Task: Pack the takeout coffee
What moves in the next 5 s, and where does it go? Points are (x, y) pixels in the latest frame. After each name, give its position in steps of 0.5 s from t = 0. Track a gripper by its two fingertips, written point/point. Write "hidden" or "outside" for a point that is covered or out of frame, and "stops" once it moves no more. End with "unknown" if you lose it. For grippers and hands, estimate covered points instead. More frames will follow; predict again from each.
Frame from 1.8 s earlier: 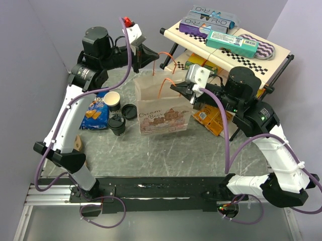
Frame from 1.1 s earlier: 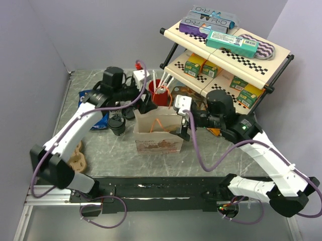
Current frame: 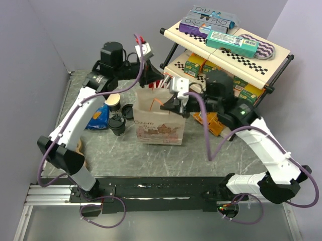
paper bag with orange handles: (160, 117) (155, 104) (165, 125) (168, 126) (170, 123) (172, 122) (170, 136) (170, 135) (169, 148) stops
brown pulp cup carrier: hidden hidden hidden (170, 131) (171, 127) (173, 124) (172, 130) (173, 134) (173, 152) stops
robot's left gripper: (165, 77)/(165, 77) (160, 57)/(160, 57) (156, 73)/(164, 89) (141, 74)/(152, 92) (134, 73)/(147, 91) (134, 73)/(146, 90) (136, 84)/(147, 100) (140, 93)/(149, 109) (139, 98)/(150, 109) (140, 112)/(150, 122) (159, 113)/(156, 135)
robot's right gripper: (160, 107)/(160, 107) (165, 93)/(165, 93) (163, 129)/(165, 110) (180, 100)/(188, 77) (169, 97)/(175, 85) (173, 82)/(173, 82) (170, 116)/(170, 116) (170, 110)/(170, 110) (169, 113)/(178, 96) (180, 124)/(191, 108) (173, 119)/(182, 105)

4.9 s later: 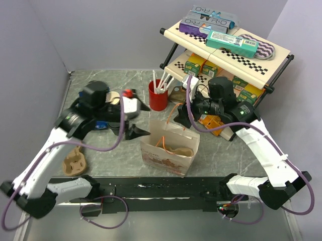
paper bag with orange handles: (169, 149) (169, 149) (169, 149) (170, 147) (178, 126) (177, 112) (169, 130) (167, 135) stops
brown pulp cup carrier: (173, 152) (173, 152) (173, 152) (174, 150) (182, 129) (182, 119) hidden (170, 139) stops
robot's left gripper: (151, 110)/(151, 132) (172, 121)/(166, 139) (159, 126)/(152, 149) (175, 125)/(169, 141) (171, 118)/(171, 118) (173, 84)/(173, 84) (166, 95)/(169, 118) (160, 98)/(164, 122) (160, 94)/(165, 119) (153, 91)/(158, 116) (144, 84)/(157, 100)
robot's right gripper: (174, 119)/(183, 104) (172, 118)/(180, 106) (173, 118)/(181, 107) (176, 122)/(183, 111) (180, 100)/(180, 100) (182, 73)/(182, 73) (170, 106)/(180, 90) (183, 107)/(196, 91) (191, 135)/(190, 115) (189, 135)/(181, 119) (192, 139)/(188, 120)

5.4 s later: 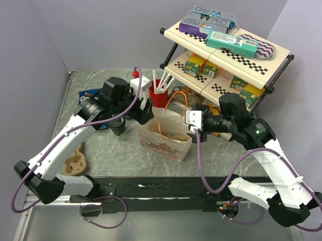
paper bag with orange handles: (167, 135) (167, 135) (164, 134) (171, 134) (170, 143) (166, 149) (170, 149) (165, 133) (164, 129) (161, 126) (166, 123)
brown pulp cup carrier: (170, 139) (170, 139) hidden hidden (165, 156) (166, 156) (168, 156) (162, 130) (160, 128) (160, 133) hidden
robot's left gripper: (141, 105)/(154, 116) (145, 117)/(150, 122) (144, 105)/(155, 116) (136, 80)/(150, 93) (131, 72)/(146, 87) (136, 95)/(146, 113) (139, 85)/(149, 105) (141, 94)/(148, 116) (139, 94)/(147, 116) (133, 88)/(144, 108) (136, 100)/(147, 116)
robot's right gripper: (187, 133)/(187, 113) (186, 131)/(188, 111) (196, 148)/(190, 129) (185, 118)/(185, 118) (186, 152)/(180, 132) (177, 127)/(180, 106) (166, 126)/(166, 110) (160, 100)/(160, 100) (163, 102)/(163, 102) (169, 96)/(169, 96) (174, 105)/(183, 103)

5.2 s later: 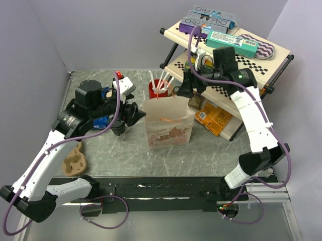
paper bag with orange handles: (169, 123) (169, 123) (169, 122) (163, 122) (163, 120) (164, 119) (163, 119) (164, 119) (167, 125) (166, 134) (166, 133)
black lidded coffee cup: (117, 125) (117, 125) (117, 125) (117, 125) (117, 125) (117, 125) (116, 125) (115, 126) (121, 112) (131, 92) (149, 110)
brown pulp cup carrier: hidden hidden hidden (163, 128) (164, 126) (164, 125) (164, 126) (164, 125) (167, 129) (168, 138) (167, 136)
robot's left gripper: (134, 97)/(146, 113) (125, 94)/(138, 111) (108, 95)/(123, 108) (107, 111)/(120, 122) (108, 111)/(123, 118) (109, 114)/(124, 120) (110, 116)/(124, 122) (110, 117)/(122, 122) (111, 115)/(122, 122) (116, 82)/(125, 100) (141, 104)/(142, 124)
robot's right gripper: (177, 94)/(186, 87) (177, 99)/(180, 87) (177, 98)/(177, 98) (180, 106)/(180, 106) (180, 105)/(180, 105) (180, 105)/(180, 105) (180, 104)/(180, 104) (180, 104)/(180, 104) (184, 107)/(184, 107) (182, 118)/(182, 118) (182, 115)/(182, 115)

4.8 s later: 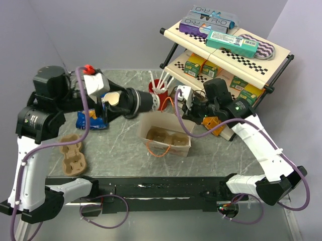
paper bag with orange handles: (166, 134) (166, 131) (166, 130) (165, 132) (164, 136) (162, 141) (160, 142) (159, 142) stops
black lidded coffee cup: (139, 102) (160, 118) (164, 122) hidden hidden hidden hidden hidden hidden hidden hidden
robot's left gripper: (125, 90)/(130, 109) (152, 106)/(152, 126) (163, 113)/(159, 132) (160, 119)/(155, 136) (164, 120)/(159, 136) (158, 131)/(151, 145) (158, 128)/(151, 142) (156, 125)/(149, 139) (155, 121)/(149, 136) (153, 125)/(146, 139) (153, 127)/(146, 141)
robot's right gripper: (183, 117)/(183, 117) (181, 114)/(181, 114) (182, 113)/(182, 113) (181, 114)/(181, 114) (180, 121)/(180, 121) (181, 122)/(181, 122) (178, 127)/(178, 127) (176, 130)/(176, 130) stops

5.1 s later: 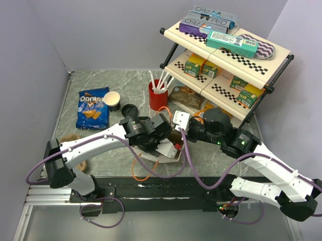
paper bag with orange handles: (157, 141) (157, 142) (158, 142) (161, 138) (161, 137) (162, 135) (165, 132) stops
robot's left gripper: (154, 128)/(146, 141) (155, 129)/(149, 143) (156, 129)/(150, 142) (158, 126)/(151, 141) (160, 118)/(155, 137) (165, 113)/(166, 134) (155, 80)/(165, 100) (111, 64)/(129, 76) (108, 75)/(123, 83) (139, 70)/(149, 72) (146, 72)/(152, 73)
robot's right gripper: (175, 128)/(175, 128) (174, 131)/(174, 131) (174, 131)/(174, 131) (175, 127)/(175, 127) (178, 124)/(178, 124) (177, 123)/(177, 123) (173, 118)/(181, 103) (182, 95)/(198, 79) (181, 82)/(193, 70) (178, 84)/(188, 73) (182, 87)/(193, 76)

